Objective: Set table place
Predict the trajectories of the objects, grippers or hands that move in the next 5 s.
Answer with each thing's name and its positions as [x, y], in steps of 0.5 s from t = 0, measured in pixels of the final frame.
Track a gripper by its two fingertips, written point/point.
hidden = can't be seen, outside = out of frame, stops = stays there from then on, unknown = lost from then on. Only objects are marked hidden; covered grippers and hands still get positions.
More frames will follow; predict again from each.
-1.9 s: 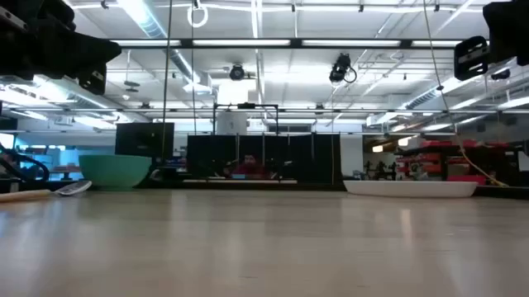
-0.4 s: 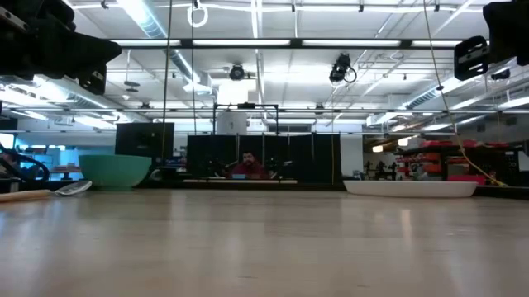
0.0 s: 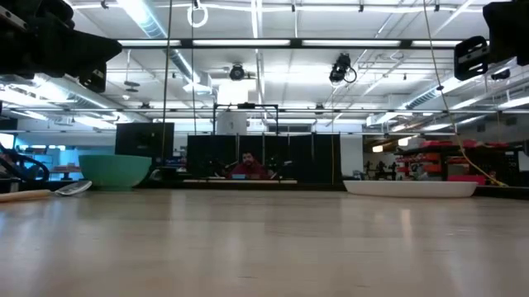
teal bowl: [115, 171] [115, 171] [115, 171] [115, 171] [115, 171] [115, 171] [115, 171] [119, 167] [141, 147] [162, 128] [196, 104]
robot's left gripper: [122, 50]/[119, 48] [130, 49]/[130, 49] [118, 59]/[118, 59] [117, 80]/[117, 80] [138, 117]/[138, 117] [141, 135]/[143, 134] [129, 139]/[141, 140] [131, 155]/[144, 156] [129, 171]/[134, 172] [156, 152]/[156, 152] [213, 93]/[213, 93]
robot's right gripper: [491, 9]/[486, 11] [491, 9]/[487, 11] [491, 9]/[487, 11] [491, 9]/[487, 12] [491, 10]/[486, 12] [491, 11]/[487, 13] [491, 11]/[487, 13] [491, 14]/[487, 16] [491, 19]/[487, 22] [478, 32]/[477, 32] [452, 51]/[452, 51]

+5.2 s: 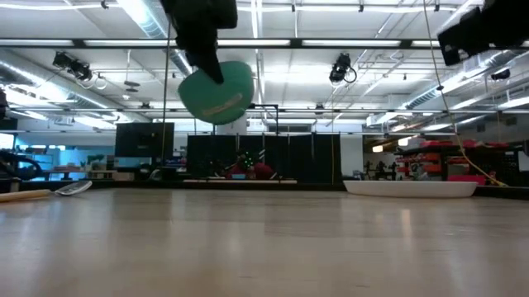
teal bowl: [217, 92] [238, 113] [253, 101] [256, 98] [260, 96] [265, 93] [273, 89] [280, 81] [290, 85] [299, 89] [331, 100]
robot's left gripper: [221, 83]/[221, 83] [235, 102]/[235, 102] [247, 85]/[247, 85] [250, 82]/[250, 81] [249, 78]/[249, 77] [249, 78]/[248, 77] [255, 68]/[254, 67] [257, 69]/[257, 69] [266, 70]/[262, 69] [299, 46]/[290, 41] [278, 12]/[271, 2]
robot's right gripper: [439, 38]/[438, 39] [382, 44]/[374, 47] [339, 62]/[329, 64] [306, 62]/[296, 63] [309, 70]/[296, 72] [322, 74]/[307, 76] [323, 74]/[310, 76] [320, 77]/[316, 78] [322, 76]/[321, 76] [319, 78]/[319, 78] [333, 90]/[332, 90]

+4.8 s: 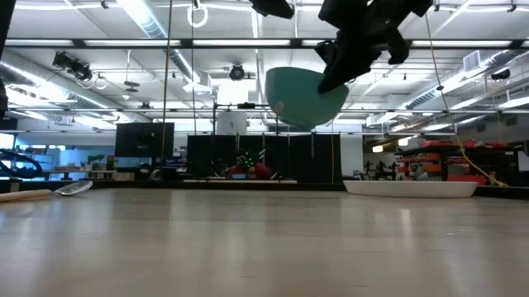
teal bowl: [307, 97] [369, 106] [395, 144] [403, 162] [404, 168] stops
robot's left gripper: [291, 16]/[283, 6] [269, 19]/[267, 17] [266, 13]/[266, 13] [266, 13]/[266, 13] [266, 13]/[266, 13] [266, 14]/[266, 13] [266, 15]/[266, 15] [227, 46]/[227, 46] [179, 55]/[180, 55] [117, 93]/[117, 93] [40, 125]/[40, 126]
robot's right gripper: [321, 90]/[321, 90] [362, 100]/[362, 100] [387, 143]/[387, 143] [388, 161]/[388, 161] [390, 168]/[391, 168] [388, 168]/[390, 168] [380, 159]/[385, 158] [376, 124]/[378, 124] [375, 76]/[375, 76] [392, 44]/[392, 44] [393, 43]/[393, 43]

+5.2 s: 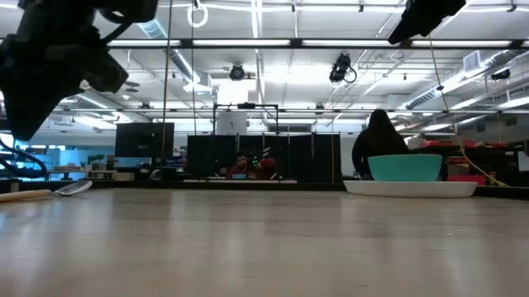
metal spoon with wooden handle: [39, 193] [39, 193] [39, 193] [39, 193] [39, 193] [40, 191] [41, 189] [43, 189] [59, 176] [145, 130] [209, 105]
robot's left gripper: [24, 139]/[24, 139] [8, 165]/[8, 165] [3, 167]/[20, 169] outside/[1, 186] outside outside outside outside [5, 188]/[10, 189] [115, 139]/[118, 139] [184, 120]/[185, 119]
robot's right gripper: [392, 43]/[392, 43] [390, 44]/[390, 44] [390, 44]/[390, 44] [390, 44]/[390, 44] [390, 44]/[390, 44] [390, 44]/[390, 44] [390, 44]/[390, 44] [390, 44]/[390, 44] [391, 43]/[389, 45] [398, 43]/[391, 49] [377, 58]/[367, 59]

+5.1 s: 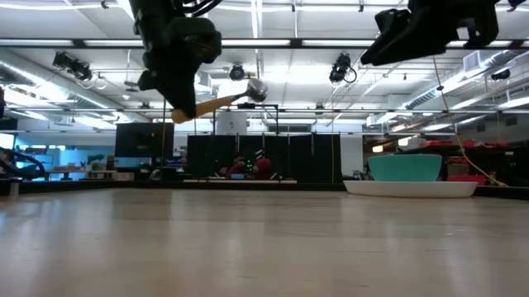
metal spoon with wooden handle: [220, 101] [251, 82] [262, 73] [260, 95] [258, 116] [256, 126] [267, 121] [280, 113] [284, 104] [283, 104] [287, 101]
robot's left gripper: [191, 119]/[193, 118] [243, 95]/[245, 94] [241, 98]/[243, 97] [220, 138]/[222, 137] [207, 121]/[208, 119] [201, 129]/[200, 128] [214, 126]/[213, 126] [228, 123]/[226, 124] [229, 117]/[228, 118] [224, 118]/[222, 118] [232, 116]/[231, 116]
robot's right gripper: [373, 65]/[363, 63] [339, 84]/[336, 85] [338, 86]/[333, 84] [331, 54]/[325, 53] [339, 84]/[330, 81] [356, 77]/[342, 80] [359, 76]/[344, 81] [362, 79]/[348, 83] stops

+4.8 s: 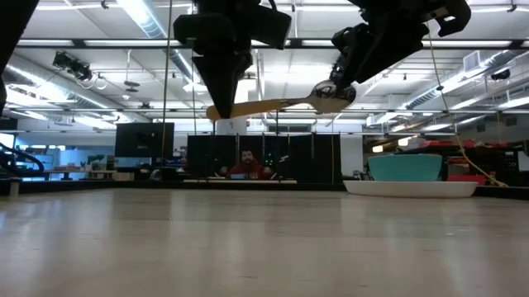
metal spoon with wooden handle: [284, 103] [291, 98] [294, 97] [297, 96] [306, 93] [326, 87] [357, 96] [397, 115] [409, 138] [412, 149] [414, 151]
robot's left gripper: [226, 117]/[225, 117] [237, 115]/[236, 115] [245, 114]/[245, 114] [246, 113]/[245, 114] [246, 112]/[243, 115] [241, 75]/[240, 76] [242, 65]/[240, 64] [247, 63]/[246, 62] stops
robot's right gripper: [360, 81]/[346, 84] [359, 81]/[346, 84] [354, 82]/[350, 83] [353, 83]/[353, 83] [354, 92]/[354, 92] [359, 86]/[359, 86] [382, 83]/[382, 83] [407, 117]/[407, 117] [409, 139]/[409, 139] [411, 151]/[411, 151] [412, 157]/[412, 157]

